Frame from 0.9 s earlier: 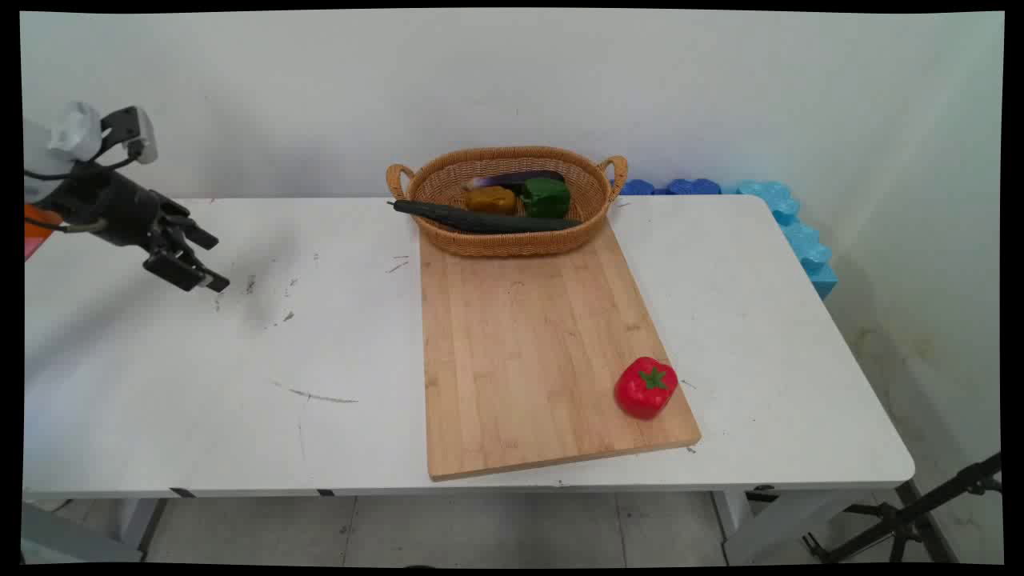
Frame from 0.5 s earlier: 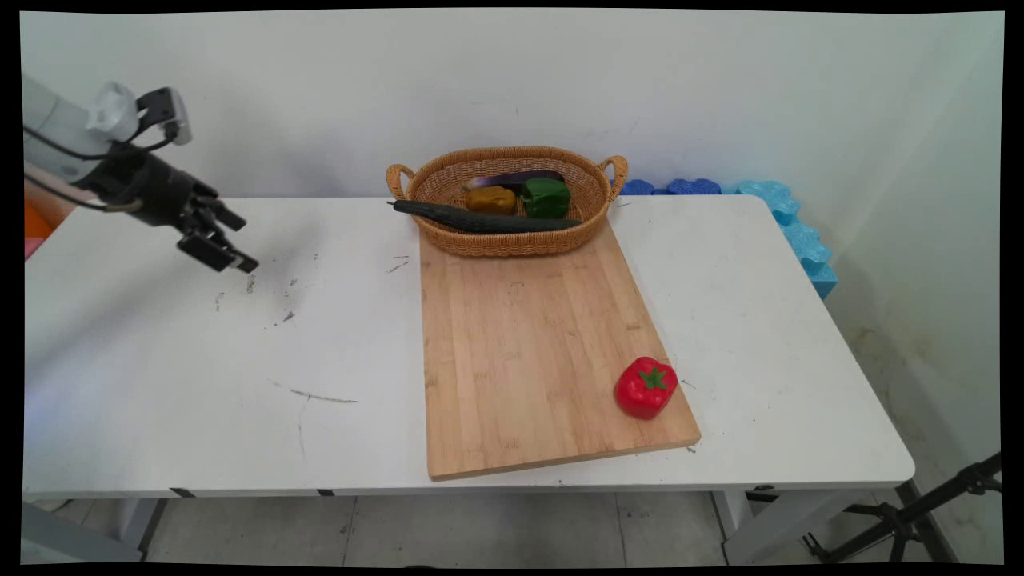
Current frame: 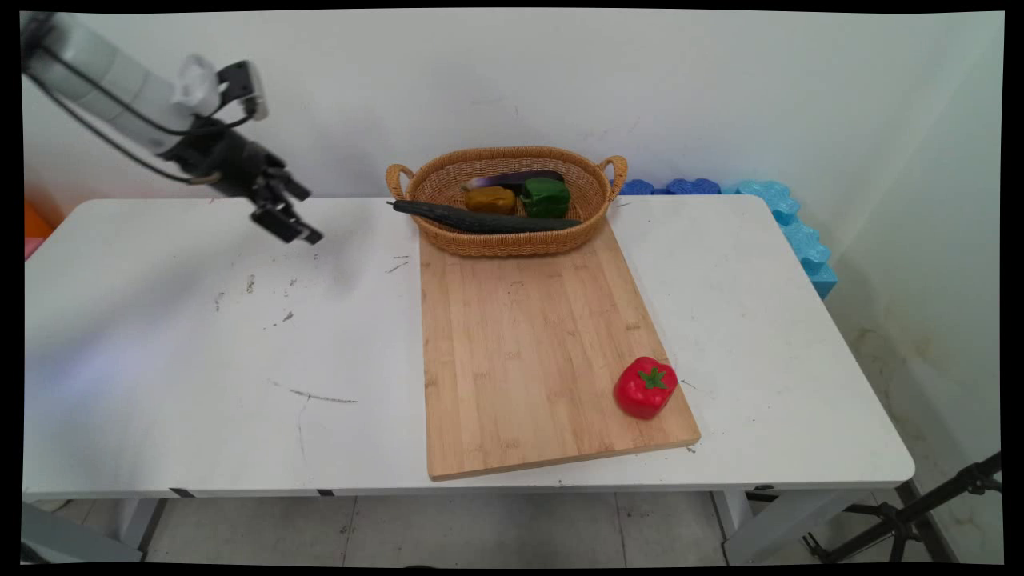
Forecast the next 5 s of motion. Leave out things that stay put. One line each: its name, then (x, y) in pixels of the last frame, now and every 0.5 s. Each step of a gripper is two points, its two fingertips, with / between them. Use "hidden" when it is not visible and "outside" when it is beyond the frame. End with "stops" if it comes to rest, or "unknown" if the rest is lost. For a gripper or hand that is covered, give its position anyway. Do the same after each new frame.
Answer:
yellow-brown potato: (491, 202) (491, 202) (491, 202) (491, 202) (491, 202) (491, 202) (492, 199) (493, 186) (498, 177) (512, 200) (530, 251)
black robot gripper: (318, 238)/(307, 195) (390, 212)/(381, 169) (439, 201)/(436, 157) (474, 199)/(473, 159) (486, 208)/(485, 168) (495, 210)/(493, 176) (500, 207)/(498, 180) (501, 194)/(499, 169) (507, 186)/(505, 161) (522, 209)/(518, 182) (542, 261)/(538, 232)

